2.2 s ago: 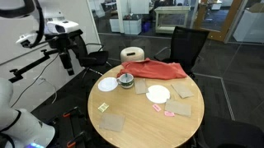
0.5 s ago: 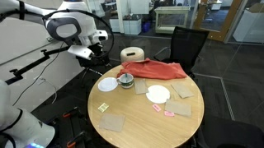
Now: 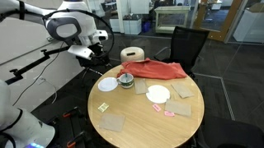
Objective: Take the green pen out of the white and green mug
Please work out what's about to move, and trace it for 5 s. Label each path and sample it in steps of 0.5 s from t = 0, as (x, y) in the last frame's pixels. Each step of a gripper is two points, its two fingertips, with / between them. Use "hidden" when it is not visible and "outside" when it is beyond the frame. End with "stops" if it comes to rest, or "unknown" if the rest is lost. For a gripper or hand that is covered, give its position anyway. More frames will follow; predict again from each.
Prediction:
gripper: (107, 68)/(97, 64) (114, 68)/(102, 67) (122, 67)/(111, 67) (128, 67)/(117, 68) (130, 70)/(120, 70) (130, 70)/(119, 71) (128, 71)/(120, 71) (127, 74)/(119, 74) (127, 77)/(121, 77) (128, 77)/(122, 77) (129, 77)/(123, 77)

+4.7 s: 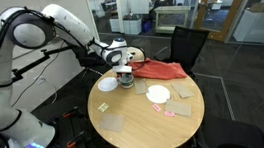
green pen: (126, 79) (126, 79) (126, 79) (126, 78) (125, 74) (122, 70) (116, 71) (111, 77) (106, 84) (105, 85) (105, 87)
gripper: (128, 77)/(122, 77) (129, 77)/(123, 77) (129, 79)/(125, 78) (128, 78)/(127, 78) (127, 72)/(126, 73) (124, 67)/(122, 67) (117, 66)/(116, 66) (114, 73)/(112, 73) (109, 82)/(108, 81) (109, 84)/(109, 83) (108, 87)/(108, 86)

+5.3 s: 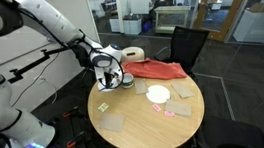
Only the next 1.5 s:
green pen: (105, 88) (106, 91) (106, 94) (106, 97)

